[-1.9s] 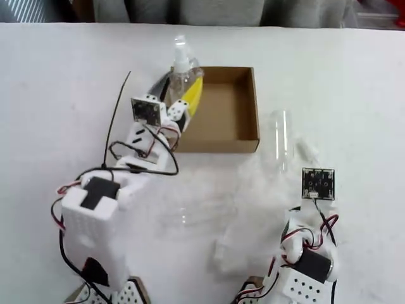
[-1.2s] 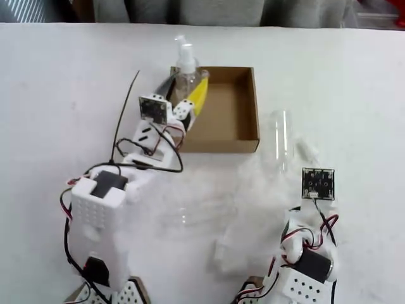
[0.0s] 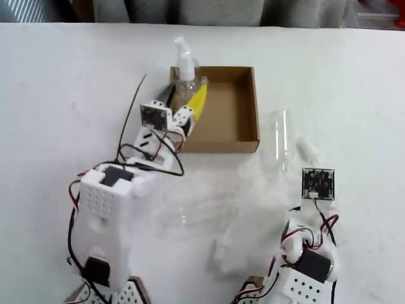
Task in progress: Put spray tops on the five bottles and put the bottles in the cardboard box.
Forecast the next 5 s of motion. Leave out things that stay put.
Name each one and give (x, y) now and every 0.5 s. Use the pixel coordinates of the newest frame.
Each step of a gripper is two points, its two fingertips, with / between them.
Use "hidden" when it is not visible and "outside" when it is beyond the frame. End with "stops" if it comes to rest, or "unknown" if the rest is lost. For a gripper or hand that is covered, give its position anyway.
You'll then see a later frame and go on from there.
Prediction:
clear bottle with spray top: (186, 87) (186, 87) (186, 87) (189, 91) (188, 96) (185, 101) (183, 106) (184, 106) stops
left gripper: (176, 80)/(205, 80) (176, 80)/(205, 80) (176, 80)/(205, 80) (178, 82)/(208, 84) (176, 82)/(213, 87) (173, 81)/(219, 89) (170, 79)/(225, 90) (172, 77)/(226, 91) (170, 71)/(224, 89) (159, 73)/(219, 91) (139, 83)/(177, 94)

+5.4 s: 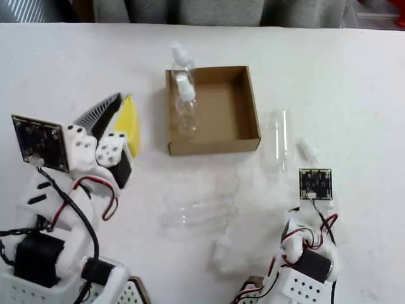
left gripper: (120, 93)/(129, 96) (145, 145)/(152, 149) (175, 199)/(181, 205) (120, 196)/(126, 199) (87, 194)/(93, 196) stops
right gripper: (294, 211)/(301, 210) (294, 211)/(301, 210) (294, 211)/(301, 210) (295, 209)/(302, 208) (290, 207)/(297, 205) (278, 206)/(285, 203) (239, 219)/(244, 212) (208, 231)/(206, 206) (193, 225)/(190, 196) (186, 223)/(184, 196) (176, 212)/(186, 193)

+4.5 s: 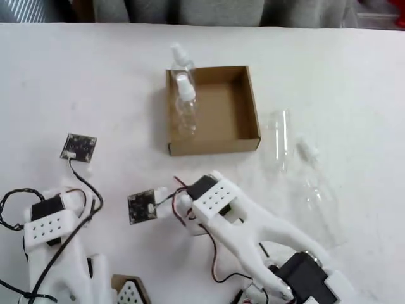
clear open bottle: hidden hidden (170, 209) (163, 209) (161, 208) stops
left gripper: (87, 195)/(94, 197) (87, 195)/(93, 197) (87, 194)/(93, 196) (87, 194)/(93, 196) (87, 194)/(93, 196) (87, 193)/(94, 195) (95, 193)/(104, 196) (135, 200)/(145, 208) (139, 200)/(157, 204) (134, 199)/(161, 196) (133, 199)/(165, 195)
right gripper: (186, 223)/(184, 196) (176, 212)/(186, 193) (160, 206)/(179, 194) (153, 205)/(172, 193) (152, 206)/(171, 192) (167, 202)/(182, 188) (199, 189)/(208, 180) (211, 183)/(220, 176) stops

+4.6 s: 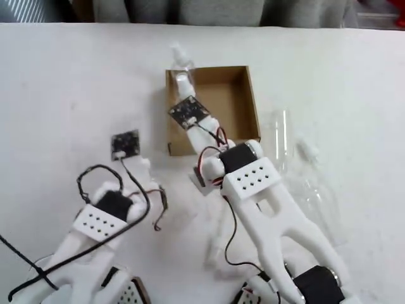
clear open bottle: (158, 208) (158, 210) (159, 212) (159, 214) (159, 215) (160, 216) (161, 217) (160, 215) (158, 215) (144, 213) (145, 213)
left gripper: (134, 198)/(162, 194) (132, 199)/(166, 195) (131, 200)/(170, 195) (130, 201)/(173, 196) (133, 204)/(174, 199) (136, 207)/(175, 202) (140, 210)/(177, 206) (142, 210)/(178, 205) (143, 206)/(177, 202) (136, 199)/(170, 210) (133, 201)/(168, 206)

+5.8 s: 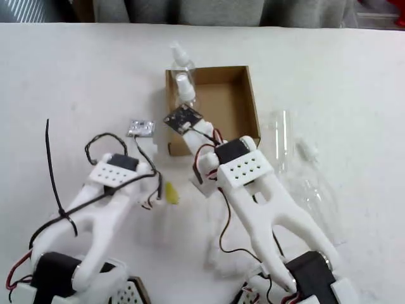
clear open bottle: (150, 214) (154, 214) (149, 212) (132, 205) (124, 201) (115, 199) stops
left gripper: (131, 200)/(177, 202) (137, 208)/(175, 208) (137, 202)/(169, 204) (122, 193)/(151, 197) (115, 191)/(145, 192) (106, 191)/(136, 189) stops
right gripper: (211, 184)/(218, 177) (211, 184)/(218, 177) (213, 184)/(221, 177) (234, 199)/(240, 192) (236, 224)/(237, 214) (231, 241)/(230, 228) (226, 254)/(217, 241) (224, 257)/(212, 245) (218, 248)/(211, 237) (218, 232)/(217, 222) (233, 208)/(240, 200)

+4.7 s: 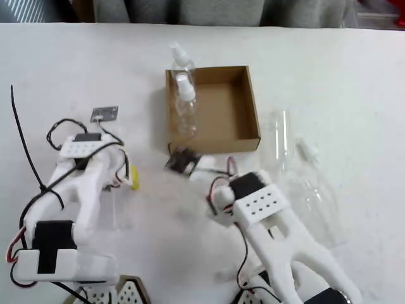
clear open bottle: (115, 199) (114, 199) (113, 199) (113, 199) (113, 199) (113, 199) (113, 199) (111, 185) (113, 166) (124, 152) (141, 148)
left gripper: (106, 190)/(136, 188) (105, 190)/(135, 188) (104, 190)/(134, 188) (104, 190)/(134, 188) (104, 190)/(134, 188) (104, 190)/(134, 188) (104, 190)/(134, 188) (102, 175)/(133, 173) (104, 154)/(137, 153) (118, 138)/(153, 137) (137, 130)/(172, 132)
right gripper: (228, 210)/(234, 201) (238, 205)/(245, 198) (247, 201)/(256, 195) (243, 201)/(251, 194) (238, 203)/(246, 195) (238, 203)/(246, 195) (243, 195)/(251, 187) (254, 173)/(263, 167) (258, 144)/(271, 140) (249, 112)/(267, 109) (226, 80)/(250, 75)

